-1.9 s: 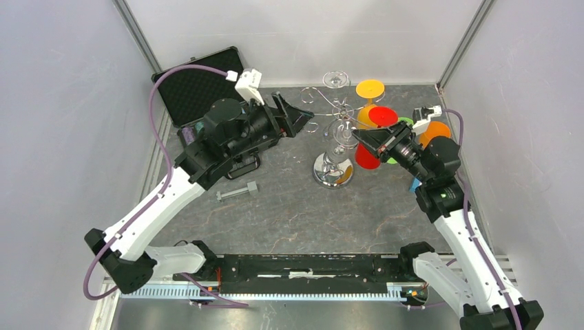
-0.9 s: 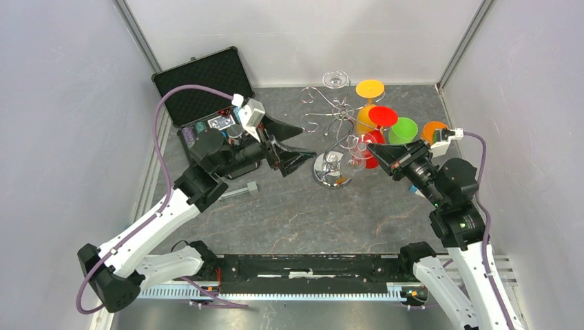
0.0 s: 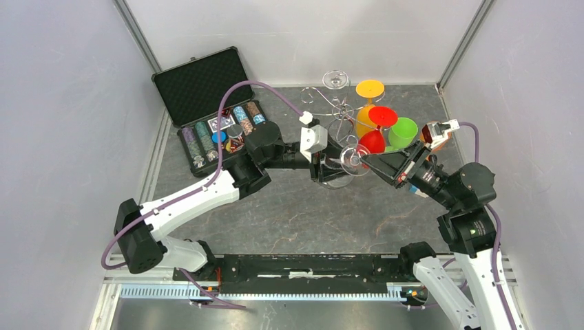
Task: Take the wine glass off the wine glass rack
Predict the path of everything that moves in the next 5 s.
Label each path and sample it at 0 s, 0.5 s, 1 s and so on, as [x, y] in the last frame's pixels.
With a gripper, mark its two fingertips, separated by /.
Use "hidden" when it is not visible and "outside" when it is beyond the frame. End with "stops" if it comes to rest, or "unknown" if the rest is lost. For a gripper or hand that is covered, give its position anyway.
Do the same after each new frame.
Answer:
clear wine glass: [343, 170] [346, 173] [339, 157] [329, 137] [326, 126] [327, 114] [328, 110] [328, 109] [328, 109] [331, 109] [355, 84]
robot's left gripper: [357, 158]/[358, 171] [360, 168]/[360, 170] [349, 146]/[350, 148] [328, 106]/[328, 107] [327, 98]/[328, 98] [324, 87]/[324, 88] [324, 82]/[324, 82] [320, 81]/[320, 82] [320, 84]/[320, 84] [322, 86]/[322, 87] [316, 89]/[321, 98]
robot's right gripper: [362, 156]/[362, 156] [363, 150]/[361, 153] [370, 146]/[369, 146] [367, 146]/[368, 143] [366, 148]/[363, 144] [360, 143]/[355, 142] [351, 140]/[348, 138] [349, 134]/[346, 132] [348, 133]/[348, 133] [352, 131]/[352, 131] [363, 115]/[363, 115]

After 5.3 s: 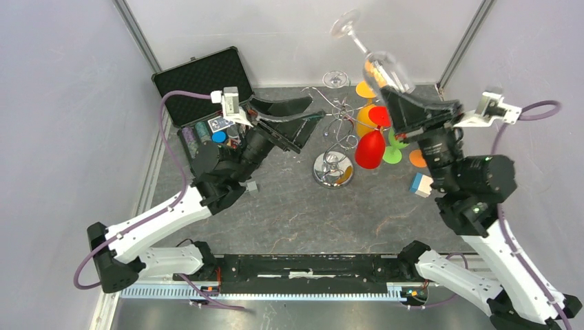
clear wine glass: [376, 58] [458, 62] [479, 60] hidden [451, 157] [447, 165] [451, 170] stops
robot's left gripper: [312, 98]/[324, 110] [289, 111]/[312, 128] [290, 124]/[314, 143] [289, 135]/[311, 154] [267, 147]/[290, 166] [261, 151]/[285, 170] [261, 151]/[285, 170] [259, 151]/[284, 169] [262, 150]/[287, 168] [260, 148]/[286, 165] [269, 135]/[294, 153]
robot's right gripper: [386, 84]/[386, 84] [442, 78]/[442, 78] [465, 76]/[465, 76] [468, 130]/[468, 130] [444, 154]/[444, 154] [438, 160]/[438, 160] [447, 163]/[447, 163] [442, 158]/[453, 162] [448, 150]/[465, 158] [459, 140]/[478, 149] [424, 115]/[439, 119]

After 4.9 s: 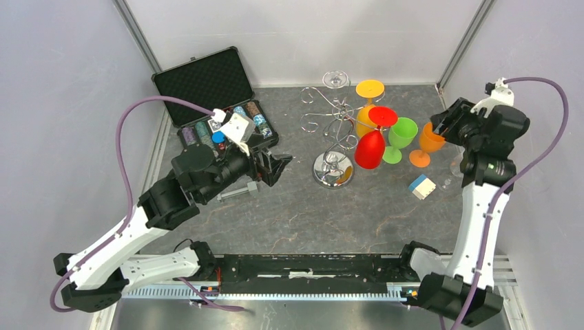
red wine glass: [374, 140] [373, 139] [373, 135] [381, 130] [383, 129] [382, 129] [380, 131] [374, 132] [374, 129] [385, 126] [397, 131]
robot's left gripper: [265, 137]/[291, 155] [277, 132]/[302, 148] [281, 130]/[306, 148] [281, 133]/[306, 150] [279, 133]/[304, 149] [277, 133]/[302, 150] [278, 134]/[302, 150] [278, 133]/[303, 149] [277, 133]/[302, 149] [276, 133]/[301, 148] [276, 138]/[299, 149]
robot's right gripper: [434, 117]/[449, 122] [395, 114]/[404, 118] [388, 115]/[390, 116] [393, 110]/[393, 110] [394, 108]/[394, 108] [398, 106]/[398, 106] [398, 109]/[398, 109] [389, 110]/[389, 110] [391, 106]/[391, 106] [403, 104]/[403, 104] [415, 118]/[415, 118]

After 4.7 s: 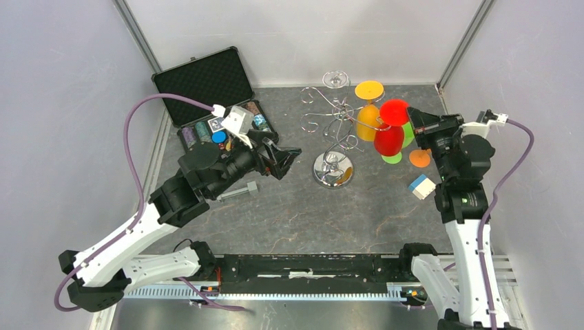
red wine glass: [391, 129] [404, 134] [408, 134] [397, 129] [385, 130] [376, 131] [371, 133] [343, 120] [274, 100] [253, 132] [260, 159]
robot's left gripper: [275, 134]/[300, 148] [290, 147]/[309, 157] [329, 146]/[339, 152] [348, 115]/[351, 115] [359, 119]/[353, 112] [356, 126]/[348, 122] [349, 131]/[349, 131] [347, 134]/[347, 134] [271, 105]/[271, 105] [257, 144]/[257, 144] [268, 164]/[268, 164]
robot's right gripper: [410, 108]/[410, 108] [421, 129]/[421, 129] [443, 122]/[443, 122] [438, 117]/[438, 117] [430, 116]/[430, 116] [429, 119]/[429, 119] [430, 118]/[430, 118] [440, 113]/[437, 117] [456, 114]/[464, 124] [441, 110]/[452, 122] [443, 112]/[455, 124]

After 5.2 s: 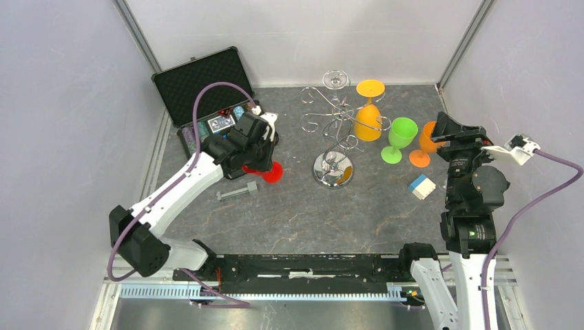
yellow wine glass: [369, 111] [370, 111] [370, 111] [369, 111] [370, 111] [370, 111] [370, 111] [377, 107] [377, 105] [383, 101] [382, 103]
robot's left gripper: [271, 166]/[271, 166] [269, 169]/[274, 170] [262, 154]/[281, 158] [250, 140]/[275, 147] [250, 137]/[274, 146] [247, 136]/[272, 144] [243, 135]/[268, 143] [240, 136]/[266, 142] [233, 137]/[259, 142] stops
robot's right gripper: [443, 112]/[456, 124] [444, 112]/[458, 125] [424, 103]/[442, 114] [398, 91]/[408, 99] [388, 88]/[392, 94] [388, 85]/[391, 90] [381, 86]/[383, 89] [374, 84]/[376, 87] [375, 85]/[375, 85] [386, 80]/[386, 80] [388, 86]/[388, 86]

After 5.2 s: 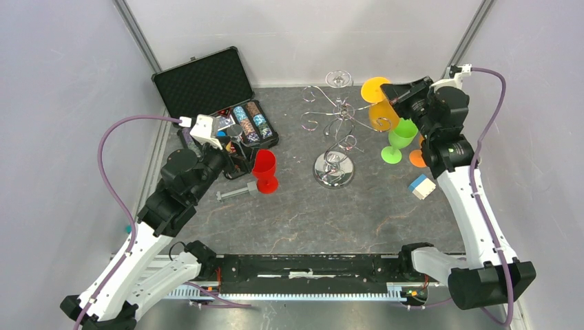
yellow wine glass: [381, 105] [371, 103] [374, 88] [379, 73] [383, 66] [373, 80] [365, 94] [362, 97] [356, 102] [349, 105] [349, 106]
robot's left gripper: [231, 137]/[258, 143] [230, 136]/[257, 142] [230, 135]/[257, 141] [229, 135]/[256, 141] [246, 134]/[270, 140] [293, 114]/[305, 115] [324, 93]/[320, 87] [323, 92]/[314, 87] [330, 104]/[324, 101] [327, 107]/[322, 106] [326, 109]/[321, 109]
robot's right gripper: [385, 86]/[385, 86] [376, 85]/[376, 85] [376, 78]/[376, 78] [387, 59]/[387, 59] [401, 54]/[401, 54] [396, 71]/[396, 71] [398, 91]/[398, 91] stops

